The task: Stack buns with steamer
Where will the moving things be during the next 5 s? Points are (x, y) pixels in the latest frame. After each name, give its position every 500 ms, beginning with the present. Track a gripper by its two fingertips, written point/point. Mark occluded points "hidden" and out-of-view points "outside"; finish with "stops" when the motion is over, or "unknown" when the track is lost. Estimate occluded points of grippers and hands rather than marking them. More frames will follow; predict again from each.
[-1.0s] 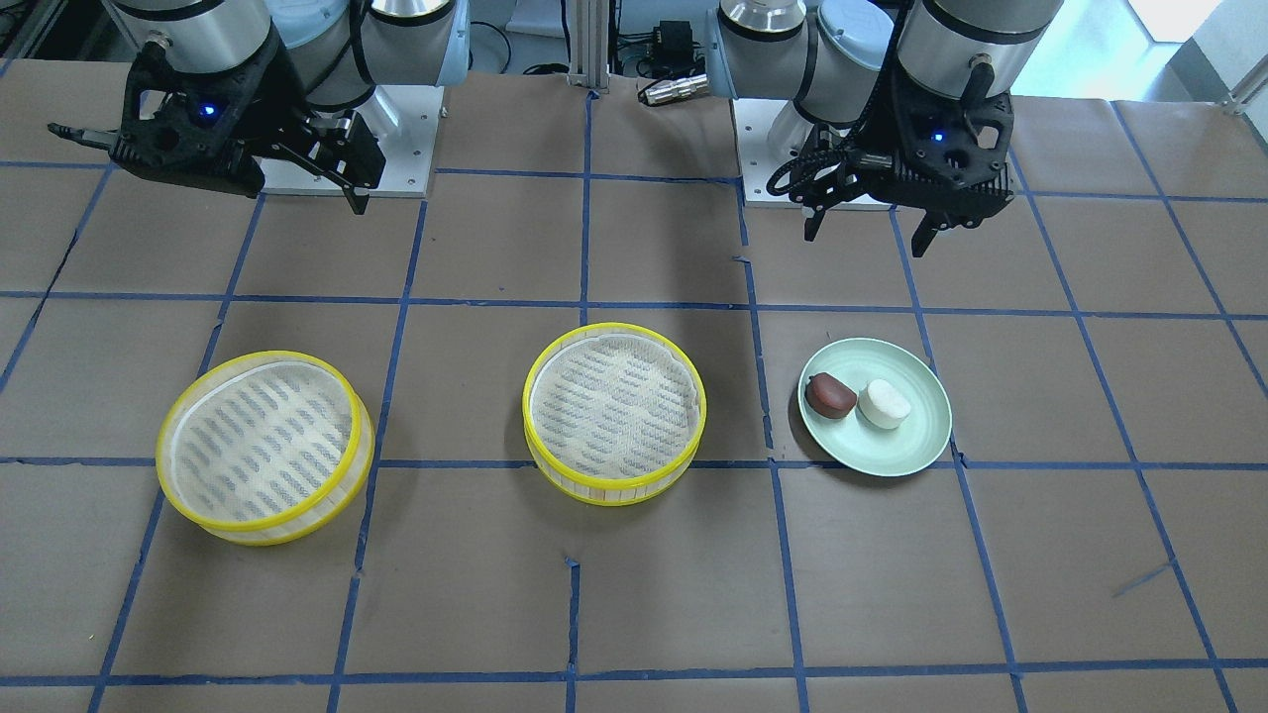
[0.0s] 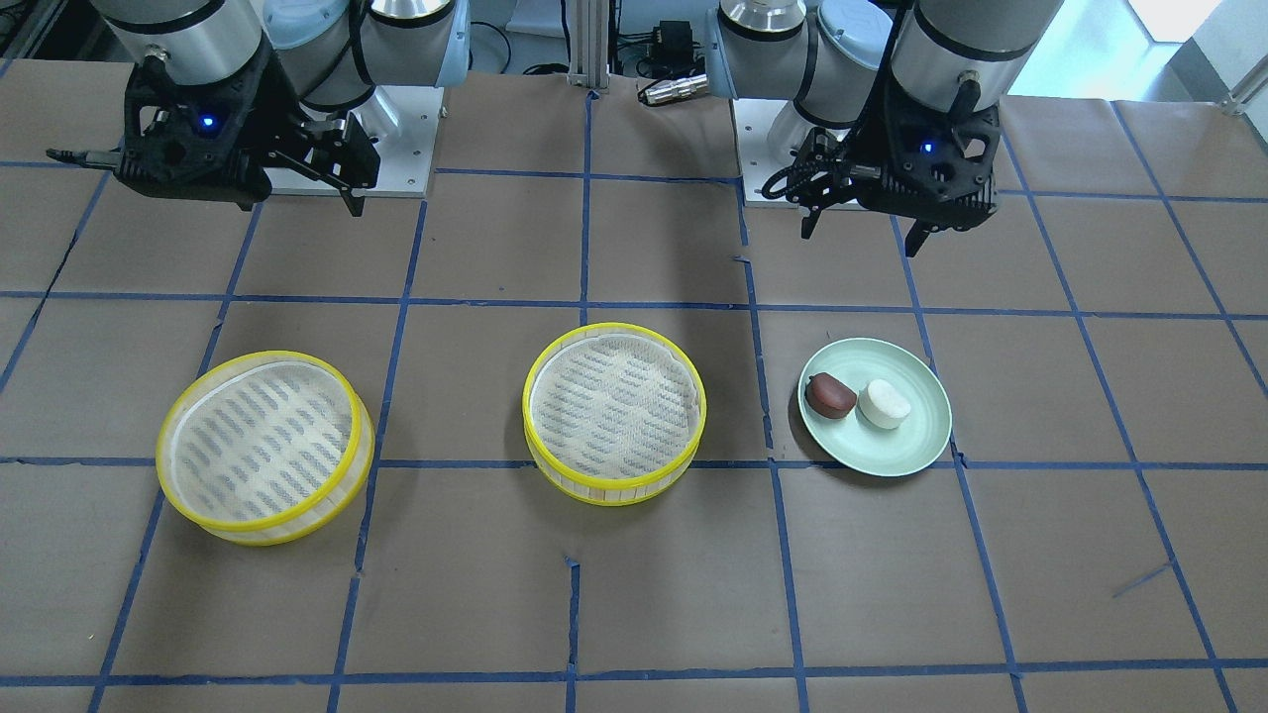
yellow-rimmed steamer tier: (263, 446) (263, 446) (263, 446) (263, 446) (258, 439) (251, 431) (244, 422) (222, 373) (278, 374) (368, 379) (479, 384)
white bun: (884, 404) hidden hidden hidden hidden hidden hidden hidden (646, 424) hidden hidden
robot's left gripper: (913, 273)/(824, 257) (939, 358)/(864, 346) (947, 418)/(875, 410) (938, 425)/(876, 419) (917, 417)/(890, 416) (924, 417)/(920, 417) (920, 398)/(918, 398) (774, 395)/(772, 395) (651, 387)/(648, 387) (696, 393)/(635, 398) (861, 403)/(791, 399)
robot's right gripper: (332, 229)/(232, 224) (224, 334)/(129, 335) (196, 407)/(119, 413) (200, 421)/(137, 426) (197, 426)/(159, 430) (180, 429)/(173, 430) (156, 420)/(148, 421) (121, 369)/(112, 369) (166, 367)/(157, 367) (277, 369)/(269, 368) (413, 368)/(405, 367)

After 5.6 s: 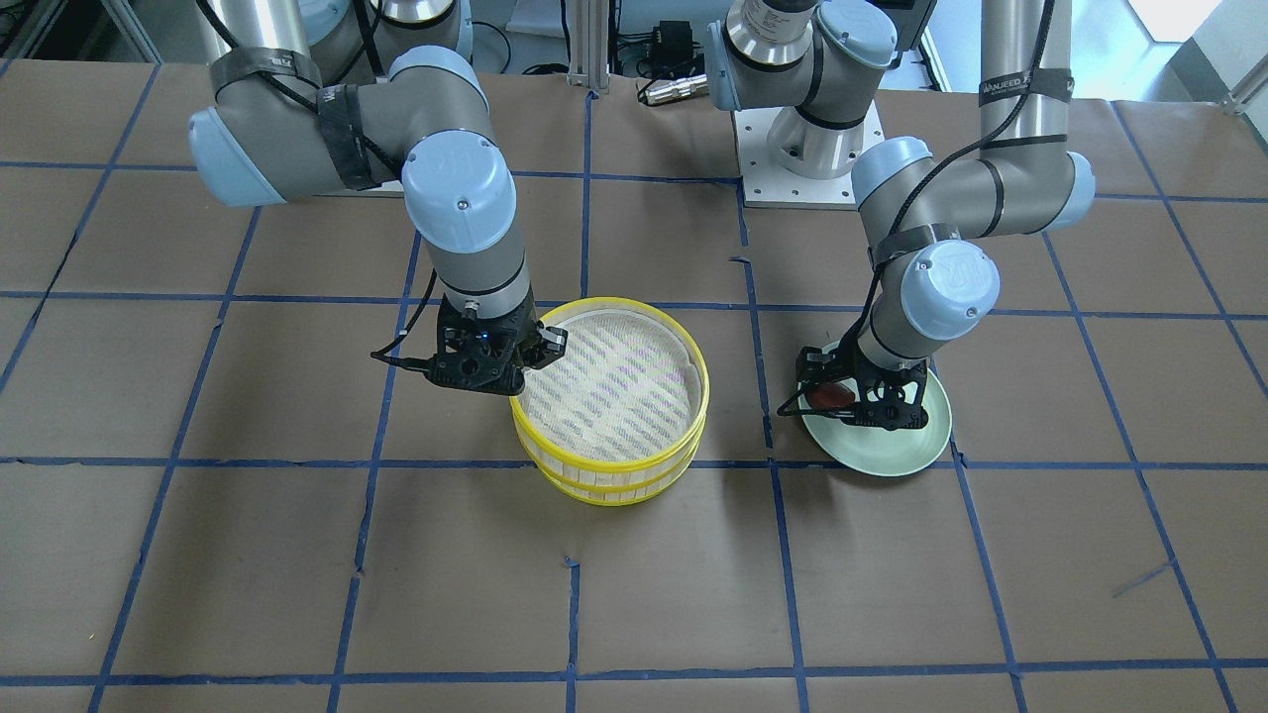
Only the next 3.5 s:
brown bun: (830, 394) (841, 388) (851, 381) (798, 383) (692, 391) (626, 396) (631, 395) (636, 394)
robot's left gripper: (864, 385)/(810, 382) (849, 394)/(835, 394) (869, 378)/(861, 379) (781, 353)/(773, 353) (670, 374)/(660, 374) (712, 378)/(639, 380) (901, 316)/(811, 307) (994, 226)/(900, 218)
robot's right gripper: (518, 371)/(511, 370) (526, 369)/(519, 368) (546, 370)/(493, 364) (483, 349)/(400, 339) (384, 241)/(289, 230) (377, 214)/(277, 212) stops

